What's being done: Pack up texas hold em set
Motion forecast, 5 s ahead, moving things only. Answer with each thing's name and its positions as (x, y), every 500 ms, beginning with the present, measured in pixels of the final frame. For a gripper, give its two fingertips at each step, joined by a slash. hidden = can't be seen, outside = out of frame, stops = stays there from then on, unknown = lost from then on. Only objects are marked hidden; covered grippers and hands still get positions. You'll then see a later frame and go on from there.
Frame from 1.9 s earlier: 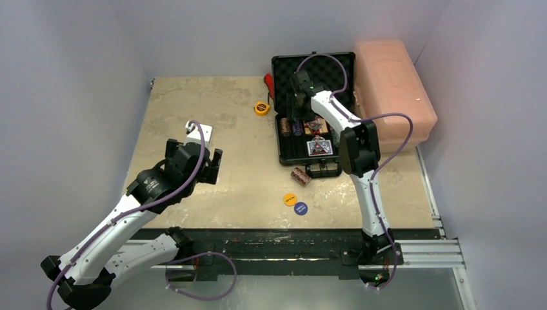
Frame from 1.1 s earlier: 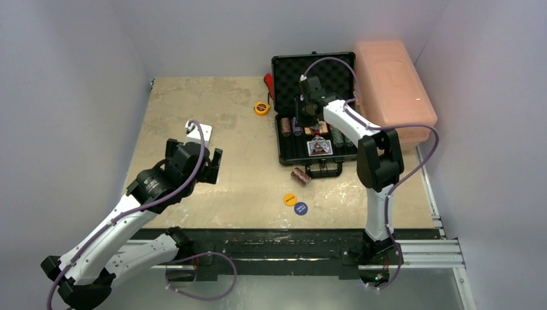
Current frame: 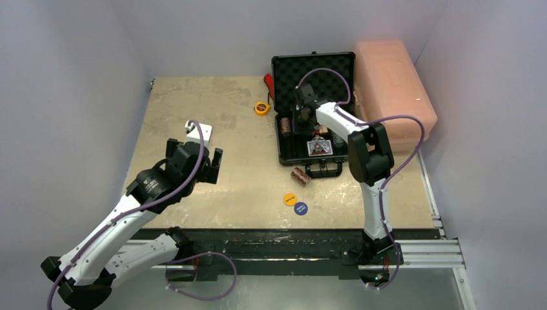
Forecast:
robot's right gripper: (295, 135)/(298, 135) (292, 121)/(302, 121) (296, 123)/(313, 123) (303, 135)/(322, 136) (301, 160)/(321, 160) (300, 188)/(322, 188) (297, 186)/(319, 186) (288, 175)/(307, 172) (292, 178)/(307, 176) stops

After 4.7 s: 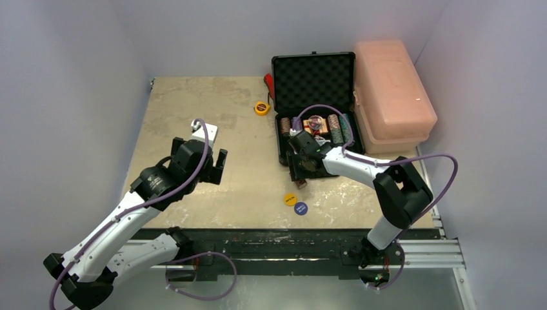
brown chip stack: (298, 179) (298, 180) (298, 180) (296, 173) (287, 152) (287, 144) stops
robot's right gripper: (293, 178)/(303, 176) (290, 180)/(303, 177) (292, 182)/(302, 180) (291, 176)/(300, 174) (282, 152)/(292, 151) (281, 141)/(290, 140) (286, 142)/(295, 142) (284, 143)/(293, 143) (284, 141)/(293, 142) (280, 139)/(294, 139) (280, 132)/(296, 133)

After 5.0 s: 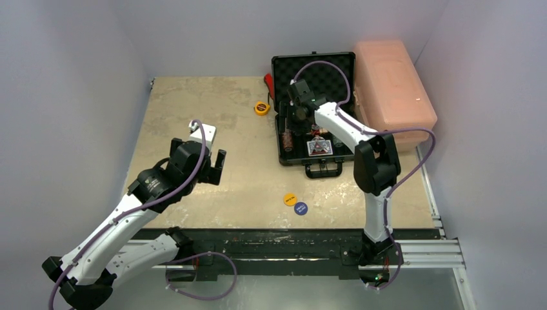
robot's left gripper: (189, 160)/(217, 167) (189, 160)/(217, 167) (190, 160)/(217, 168) (195, 162)/(222, 170) (213, 165)/(236, 176) (215, 163)/(238, 174) (212, 162)/(236, 173) (211, 161)/(234, 172) (216, 166)/(239, 176) (244, 171)/(266, 180) (269, 166)/(289, 176)
robot's right gripper: (281, 131)/(296, 132) (291, 139)/(302, 139) (293, 127)/(315, 128) (292, 135)/(314, 136) (293, 126)/(315, 127) (280, 118)/(299, 120) (281, 113)/(299, 113) (279, 117)/(295, 119) (279, 94)/(290, 100) (307, 62)/(328, 62) (322, 70)/(347, 73)

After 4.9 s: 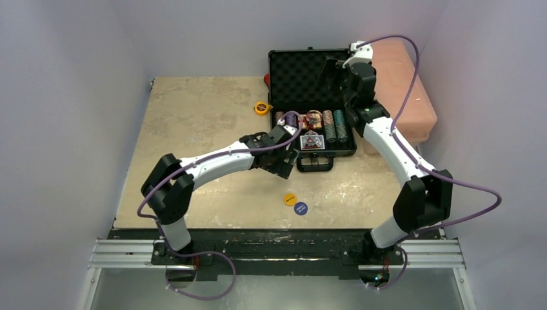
robot's left gripper: (267, 165)/(287, 174) (278, 186)/(295, 199) (278, 198)/(292, 211) (282, 194)/(294, 205) (285, 191)/(295, 201) (286, 192)/(294, 199) (284, 192)/(291, 198) (284, 182)/(292, 188) (278, 186)/(293, 196) (279, 190)/(292, 198) (279, 191)/(291, 197)
robot's right gripper: (320, 70)/(345, 72) (330, 67)/(355, 70) (332, 66)/(357, 69) (330, 67)/(356, 70) (330, 67)/(356, 70) (330, 67)/(355, 70) (331, 69)/(356, 72) (334, 70)/(360, 74) (334, 71)/(359, 75) stops

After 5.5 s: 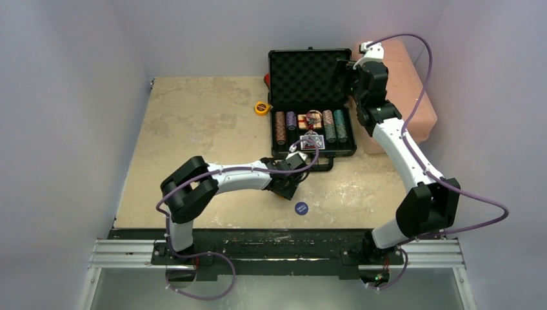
yellow blind button: (283, 194) hidden (279, 196) (277, 196) hidden hidden (297, 133) stops
robot's left gripper: (280, 191)/(289, 196) (280, 192)/(289, 196) (277, 193)/(286, 198) (274, 194)/(283, 198) (280, 173)/(290, 178) (283, 141)/(293, 145) (291, 133)/(300, 136) stops

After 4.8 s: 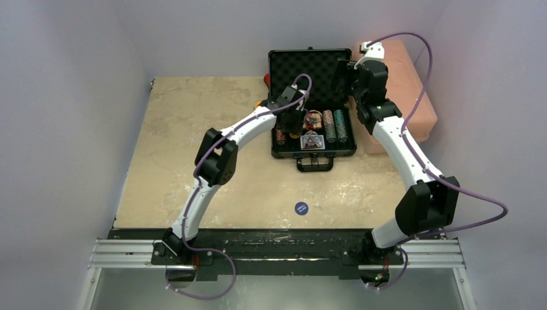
robot's left gripper: (293, 131)/(301, 133) (291, 129)/(304, 133) (289, 128)/(304, 132) (274, 121)/(291, 126) (227, 131)/(252, 139) (208, 143)/(234, 153) (204, 151)/(230, 160) (202, 150)/(228, 160) stops
robot's right gripper: (334, 75)/(359, 78) (333, 75)/(359, 77) (333, 74)/(359, 77) (332, 76)/(357, 78) (324, 76)/(349, 78) (324, 83)/(348, 85) (300, 123)/(323, 123) (303, 155)/(327, 155) (302, 187)/(324, 189) (296, 200)/(319, 201) (293, 206)/(316, 206)

